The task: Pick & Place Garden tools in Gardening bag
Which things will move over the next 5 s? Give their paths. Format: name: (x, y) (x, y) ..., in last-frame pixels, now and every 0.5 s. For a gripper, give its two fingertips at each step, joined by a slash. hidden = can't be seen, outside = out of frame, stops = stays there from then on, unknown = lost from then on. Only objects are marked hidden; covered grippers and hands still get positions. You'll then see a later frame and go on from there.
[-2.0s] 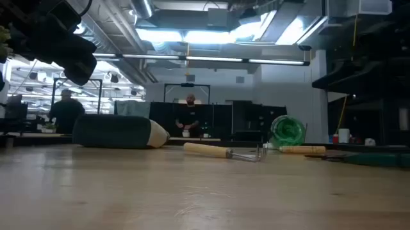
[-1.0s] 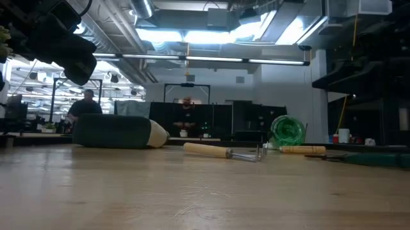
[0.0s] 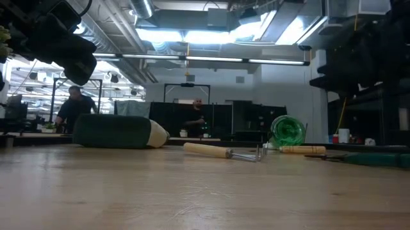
robot's left gripper: (93, 49)/(92, 48) (93, 49)/(92, 48) (97, 46)/(96, 45) (112, 36)/(112, 35) (123, 48)/(123, 46) (135, 32)/(135, 32) (137, 76)/(139, 73) (144, 105)/(148, 100) (146, 126)/(149, 122) (152, 128)/(153, 123) (143, 123)/(141, 116)
robot's right gripper: (316, 70)/(309, 83) (299, 33)/(296, 52) (256, 27)/(262, 42) (236, 19)/(242, 40) (236, 11)/(240, 35) (237, 22)/(240, 39) (236, 30)/(240, 46) stops

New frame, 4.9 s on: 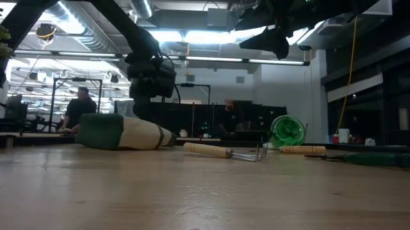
beige and green gardening bag: (124, 132) (125, 133) (125, 133) (119, 133) (115, 133) (114, 133) (114, 133) (115, 133) (147, 122) (200, 104) (195, 112)
robot's left gripper: (144, 123)/(143, 115) (150, 121)/(144, 114) (159, 126)/(150, 122) (141, 126)/(133, 121) (134, 122)/(134, 122) (174, 118)/(172, 115) (165, 141)/(164, 140) (161, 147)/(161, 147) (176, 113)/(176, 113) (203, 45)/(203, 45) (209, 73)/(209, 73)
robot's right gripper: (236, 30)/(240, 46) (236, 31)/(241, 47) (236, 33)/(241, 49) (238, 36)/(242, 52) (238, 38)/(243, 53) (238, 38)/(243, 53) (238, 38)/(243, 53) (239, 37)/(243, 53) (238, 32)/(242, 50) (236, 17)/(237, 37) (237, 21)/(238, 41)

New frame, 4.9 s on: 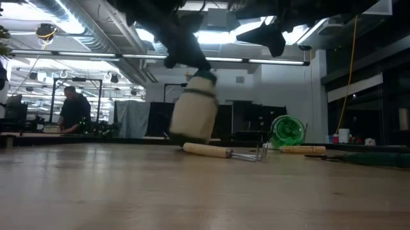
beige and green gardening bag: (194, 111) (197, 115) (190, 115) stops
wooden-handled hand rake: (224, 152) (224, 152) (224, 152) (224, 152) (224, 152) (224, 152) (224, 152) (224, 152) (222, 152) (223, 133) (231, 85)
robot's left gripper: (209, 69)/(209, 69) (202, 75)/(202, 74) (187, 66)/(189, 63) (169, 68)/(173, 62) (163, 55)/(163, 48) (186, 60)/(180, 56) (217, 74)/(212, 71) (228, 111)/(221, 111) (218, 149)/(210, 150) (211, 154)/(208, 154) (220, 134)/(218, 134)
robot's right gripper: (236, 19)/(237, 39) (238, 26)/(239, 45) (238, 26)/(239, 45) (239, 23)/(240, 44) (257, 55)/(257, 76) (259, 69)/(258, 89) outside/(269, 26) outside outside outside outside

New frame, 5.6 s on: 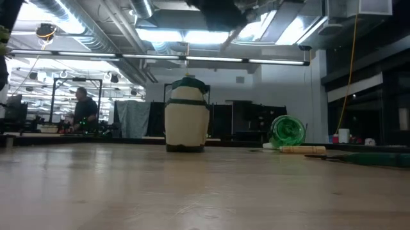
wooden-handled hand rake: (241, 27) (218, 13) (199, 24) (190, 52) (192, 58) hidden hidden hidden hidden hidden hidden
robot's left gripper: (245, 24)/(245, 23) outside (200, 24)/(201, 22) (188, 56)/(190, 53) (192, 63)/(194, 60) (192, 65)/(196, 61) (194, 64)/(199, 58) (195, 42)/(198, 36) (189, 51)/(190, 48) (193, 70)/(193, 67) (193, 86)/(193, 86)
robot's right gripper: outside outside outside outside outside outside outside outside outside/(261, 25) (257, 10)/(257, 36) (257, 10)/(257, 36)

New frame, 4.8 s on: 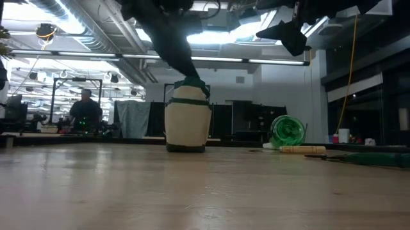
beige and green gardening bag: (188, 116) (184, 116) (188, 115) (193, 113) (199, 113) (199, 112) (210, 111) (224, 111) (231, 110) (234, 107) (234, 109)
robot's left gripper: (198, 82)/(197, 81) (184, 91)/(183, 91) (185, 77)/(185, 77) (199, 69)/(199, 69) (204, 73)/(204, 73) (199, 71)/(199, 71) (185, 57)/(186, 56) (172, 65)/(176, 61) (183, 53)/(187, 48) (193, 61)/(196, 57) (202, 53)/(204, 48)
robot's right gripper: (257, 10)/(257, 36) (257, 10)/(257, 36) (256, 11)/(257, 37) (239, 33)/(241, 54) (219, 66)/(219, 75) (223, 89)/(222, 90) (226, 91)/(226, 91) (243, 86)/(243, 86) (249, 82)/(249, 82) (252, 73)/(252, 73) (247, 56)/(245, 64)

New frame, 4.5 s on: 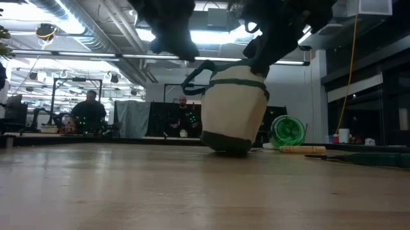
wooden-handled trowel: (291, 149) (291, 149) (291, 149) (291, 149) (291, 149) (291, 149) (291, 149) (292, 149) (287, 148) (281, 144) (269, 122)
robot's left gripper: (193, 61)/(196, 57) (202, 53)/(204, 48) (201, 53)/(203, 49) (198, 57)/(199, 53) (197, 59)/(199, 56) (196, 60)/(198, 57) (195, 62)/(197, 60) (194, 64)/(196, 62) stops
robot's right gripper: (252, 73)/(252, 73) (247, 56)/(245, 64) (276, 22)/(272, 34) (311, 90)/(310, 91) (312, 128)/(310, 125) (313, 134)/(312, 133) (314, 141)/(312, 140) (313, 155)/(312, 154) (303, 152)/(304, 152) (297, 148)/(300, 150) (284, 123)/(287, 126)

